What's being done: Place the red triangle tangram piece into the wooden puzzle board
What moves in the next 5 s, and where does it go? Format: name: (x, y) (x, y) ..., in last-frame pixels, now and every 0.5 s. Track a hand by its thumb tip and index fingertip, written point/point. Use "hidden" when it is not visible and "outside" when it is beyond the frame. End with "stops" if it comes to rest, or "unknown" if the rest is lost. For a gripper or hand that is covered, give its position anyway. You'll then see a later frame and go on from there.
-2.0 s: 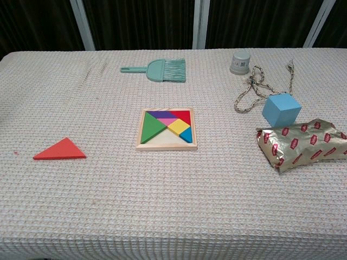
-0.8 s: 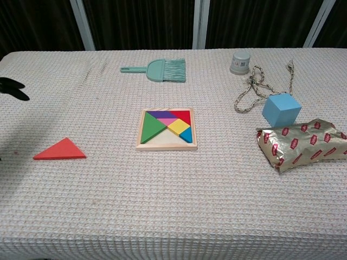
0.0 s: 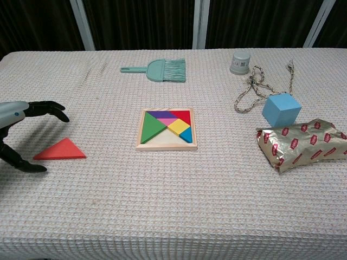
large red triangle tangram piece: (62, 151) (62, 151) (62, 150) (62, 149) (63, 147) (72, 137) (102, 127) (140, 129) (159, 133) (165, 134) (165, 131)
black-fingered robot hand: (46, 170)/(68, 121) (58, 165)/(76, 121) (61, 160)/(74, 127) (60, 158)/(71, 133) (60, 156)/(71, 133) (69, 145)/(78, 123) (98, 135)/(105, 114) (136, 137)/(140, 116) (156, 141)/(158, 119) (163, 141)/(166, 119) (164, 139)/(168, 113)

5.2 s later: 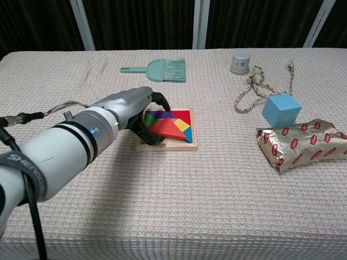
large red triangle tangram piece: (165, 129) (165, 129) (165, 129) (165, 130) (165, 134) stops
black-fingered robot hand: (164, 138)/(169, 110) (143, 129)/(148, 102) (132, 142)/(140, 120) (137, 147)/(145, 128) (138, 153)/(146, 135) (140, 149)/(148, 131) (143, 140)/(152, 120) (147, 144)/(156, 125) (152, 146)/(161, 127) (153, 147)/(163, 127) (149, 146)/(158, 126)

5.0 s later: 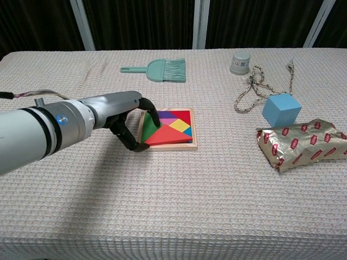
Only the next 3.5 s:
black-fingered robot hand: (149, 146)/(158, 126) (152, 147)/(161, 128) (151, 143)/(161, 120) (150, 139)/(161, 112) (154, 145)/(164, 113) (156, 140)/(164, 109) (154, 133)/(162, 101) (33, 97)/(46, 43)

